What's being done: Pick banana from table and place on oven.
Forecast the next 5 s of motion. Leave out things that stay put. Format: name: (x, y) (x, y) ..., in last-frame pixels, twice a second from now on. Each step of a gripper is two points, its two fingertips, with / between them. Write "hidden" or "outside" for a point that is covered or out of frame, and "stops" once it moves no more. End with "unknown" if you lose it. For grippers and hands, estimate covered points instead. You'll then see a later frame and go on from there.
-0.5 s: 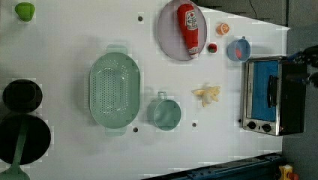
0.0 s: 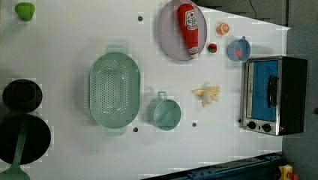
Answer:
peeled toy banana: (207, 95) (207, 95) (207, 95) (207, 95) (207, 95) (207, 96) (215, 95) (250, 89) (292, 88) (303, 95) (296, 103)
black robot gripper: outside outside outside (218, 89)/(228, 105) (214, 90)/(221, 103) (210, 92)/(215, 100) (217, 91)/(221, 98) (252, 84)/(256, 92) (296, 83)/(301, 91) (307, 91)/(312, 99) (299, 99)/(303, 106)

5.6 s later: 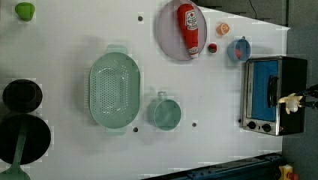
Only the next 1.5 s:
black robot gripper: (294, 94)/(300, 104) (301, 88)/(310, 104) (302, 91)/(312, 106) (304, 93)/(314, 109)

